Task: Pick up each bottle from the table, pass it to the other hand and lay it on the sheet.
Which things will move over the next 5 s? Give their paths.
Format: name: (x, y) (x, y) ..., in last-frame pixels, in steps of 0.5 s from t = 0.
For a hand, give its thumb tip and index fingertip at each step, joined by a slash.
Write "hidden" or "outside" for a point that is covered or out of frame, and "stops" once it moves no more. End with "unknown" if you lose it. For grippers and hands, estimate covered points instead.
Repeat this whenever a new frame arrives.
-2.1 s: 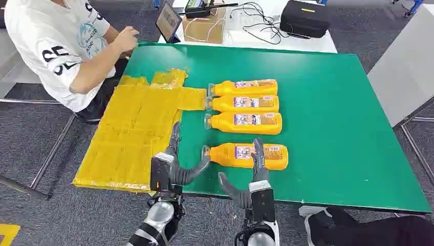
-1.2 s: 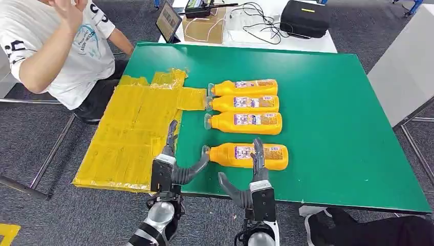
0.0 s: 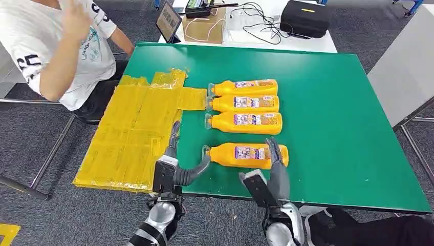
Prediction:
orange detergent bottle: (247, 156) (248, 154) (249, 153) (249, 149) (246, 143) (234, 136) (222, 129) (212, 127) (202, 128) (190, 126) (173, 120)
left robot hand: (208, 157)/(178, 122) (215, 160)/(186, 122) (219, 162)/(193, 122) (219, 161)/(195, 121) (219, 159)/(194, 121) (215, 155)/(190, 119) (211, 151)/(187, 117) (208, 151)/(185, 120) (207, 154)/(185, 127) (200, 149)/(177, 125) (184, 135)/(161, 112)
right robot hand: (241, 175)/(268, 139) (247, 169)/(269, 137) (252, 167)/(271, 133) (257, 163)/(270, 134) (257, 159)/(266, 136) (242, 158)/(255, 134) (228, 158)/(244, 133) (215, 161)/(232, 132) (203, 167)/(218, 133) (197, 166)/(214, 129) (201, 155)/(224, 119)
human hand on the left: (88, 15)/(76, 1) (120, 73)/(124, 79) (121, 74)/(124, 80) (120, 76)/(123, 82) (121, 77)/(123, 83) (121, 77)/(123, 82) (121, 76)/(123, 82) (121, 76)/(123, 82) (121, 76)/(123, 82) (111, 64)/(114, 68) (109, 54)/(117, 53)

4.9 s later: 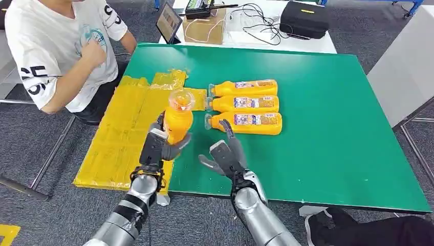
orange detergent bottle: (178, 120) (156, 119) (140, 131) (135, 140) (136, 141) (136, 142) (136, 142) (136, 142) (140, 120) (148, 84) (150, 77)
orange detergent bottle: (245, 123) (246, 124) (248, 146) (248, 161) (249, 161) (249, 162) (254, 159) (257, 156) (257, 152) (258, 148) (249, 143)
left robot hand: (189, 135)/(163, 113) (165, 135)/(150, 108) (154, 142)/(146, 118) (152, 148)/(147, 124) (151, 151)/(146, 122) (149, 153)/(143, 121) (159, 152)/(147, 119) (169, 151)/(155, 114) (172, 150)/(158, 112) (172, 150)/(159, 112) (175, 147)/(161, 110)
right robot hand: (200, 157)/(222, 120) (207, 148)/(232, 112) (207, 144)/(232, 107) (205, 145)/(228, 107) (204, 148)/(224, 109) (208, 153)/(226, 114) (222, 157)/(238, 125) (240, 158)/(253, 132) (253, 160)/(263, 136) (264, 161)/(272, 139) (260, 159)/(264, 138)
human hand on the left: (91, 41)/(96, 42) (182, 105)/(198, 98) (213, 150)/(231, 143) (195, 130)/(211, 125) (172, 74)/(184, 71) (133, 70)/(143, 72) (110, 107)/(111, 120) (110, 126)/(105, 144) (116, 109)/(112, 123) (122, 76)/(120, 87) (96, 15)/(100, 16)

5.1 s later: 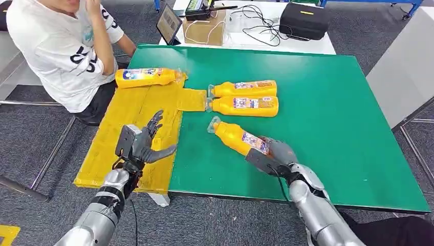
orange detergent bottle: (247, 142) (212, 112) (197, 115) (186, 119) (181, 123) (175, 121) (163, 116) (149, 115) (136, 124) (132, 130) (129, 134)
orange detergent bottle: (244, 106) (244, 106) (244, 106) (244, 106) (244, 106) (246, 106) (251, 119) (256, 151) (255, 162) stops
left robot hand: (176, 147)/(162, 110) (196, 142)/(186, 109) (200, 142)/(184, 111) (197, 143)/(186, 110) (190, 147)/(186, 109) (183, 139)/(172, 110) (174, 127)/(155, 104) (161, 129)/(142, 103) (150, 134)/(140, 111) (144, 143)/(141, 116) (140, 150)/(142, 118)
right robot hand: (258, 158)/(262, 137) (216, 143)/(232, 116) (204, 150)/(217, 118) (195, 151)/(206, 121) (190, 150)/(201, 123) (190, 151)/(203, 124) (197, 151)/(216, 119) (208, 142)/(232, 106) (210, 137)/(237, 98) (207, 139)/(232, 99) (205, 141)/(227, 102)
human hand on the left: (89, 1)/(95, 0) outside outside outside outside (148, 57)/(164, 52) (214, 126)/(235, 120) (205, 157)/(227, 151) (199, 166)/(219, 166) outside outside

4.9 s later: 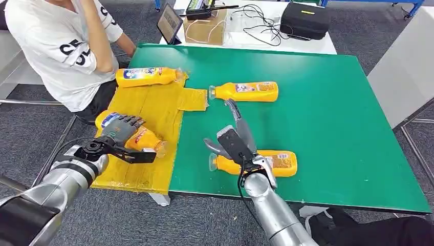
orange detergent bottle: (130, 133) (129, 135) (128, 135) (128, 135) (130, 131) (133, 121) (139, 99) (141, 90) stops
orange detergent bottle: (255, 163) (255, 163) (256, 162) (262, 159) (262, 159) (256, 157) (243, 152) (227, 144) (209, 134) (193, 124) (183, 119)
left robot hand: (139, 150)/(141, 118) (142, 151)/(144, 116) (147, 153)/(144, 117) (152, 149)/(140, 112) (159, 145)/(144, 107) (164, 141)/(149, 103) (166, 137)/(152, 100) (174, 137)/(159, 103) (185, 140)/(168, 109) (194, 141)/(175, 113) (195, 139)/(179, 109)
right robot hand: (205, 140)/(227, 101) (209, 147)/(228, 108) (221, 156)/(238, 122) (244, 166)/(261, 138) (259, 169)/(275, 140) (267, 169)/(280, 142) (263, 165)/(269, 143) (248, 162)/(254, 140) (227, 160)/(236, 134) (207, 157)/(220, 128) (197, 152)/(210, 124)
human hand on the left: outside outside outside (108, 73)/(111, 78) (113, 96)/(112, 104) (114, 101)/(113, 111) (109, 80)/(114, 91) (107, 75)/(113, 86) (108, 80)/(112, 90) (108, 84)/(111, 94) (108, 84)/(111, 94)

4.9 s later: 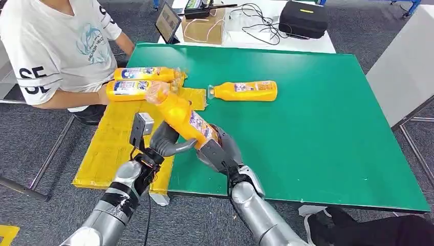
orange detergent bottle: (186, 120) (174, 116) (160, 113) (146, 110) (136, 117) (131, 130) (130, 136) (130, 138) stops
left robot hand: (196, 140)/(178, 111) (191, 135)/(183, 100) (172, 131)/(161, 101) (154, 127)/(138, 102) (146, 129)/(134, 106) (143, 142)/(140, 117) (143, 148)/(139, 115) (144, 151)/(140, 115) (146, 149)/(139, 111) (173, 151)/(167, 116) (189, 135)/(173, 105)
right robot hand: (199, 153)/(212, 125) (191, 147)/(202, 120) (195, 145)/(213, 113) (200, 142)/(224, 106) (202, 140)/(229, 101) (201, 139)/(227, 99) (201, 139)/(227, 99) (203, 139)/(227, 99) (205, 139)/(228, 100) (206, 141)/(229, 103) (210, 150)/(234, 113)
human hand on the left: (108, 84)/(111, 94) (108, 84)/(111, 94) (108, 84)/(111, 94) (108, 84)/(111, 94) (108, 84)/(111, 94) (108, 84)/(111, 94) (108, 84)/(111, 94) (108, 84)/(111, 94) (108, 84)/(111, 94) (110, 77)/(113, 84) (209, 89)/(224, 81)

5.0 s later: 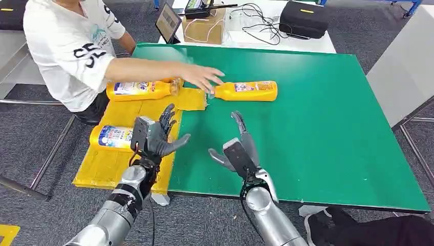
orange detergent bottle: (131, 140) (131, 140) (131, 140) (131, 140) (132, 137) (133, 134) (134, 124) (134, 114) (135, 106) stops
orange detergent bottle: (244, 91) (250, 127) (242, 155) (240, 160) (240, 158) (241, 157) (234, 144) (227, 131) (217, 119) (194, 113) (181, 113)
left robot hand: (189, 135)/(173, 105) (184, 127)/(162, 100) (180, 125)/(157, 97) (180, 126)/(157, 98) (179, 127)/(157, 99) (178, 128)/(157, 101) (183, 128)/(162, 100) (188, 129)/(168, 100) (194, 132)/(175, 103) (204, 141)/(188, 113) (196, 143)/(192, 108)
right robot hand: (210, 150)/(234, 113) (211, 151)/(237, 114) (215, 155)/(240, 119) (220, 160)/(242, 124) (228, 163)/(246, 130) (237, 165)/(250, 135) (234, 157)/(245, 129) (230, 149)/(240, 123) (223, 142)/(232, 117) (205, 141)/(212, 112) (195, 142)/(201, 111)
human hand on the left: (209, 89)/(224, 81) (216, 129)/(237, 119) (201, 163)/(225, 155) (158, 113)/(172, 106) (132, 106)/(139, 107) (113, 113)/(113, 127) (112, 102)/(112, 113) (110, 90)/(111, 100) (108, 81)/(111, 89) stops

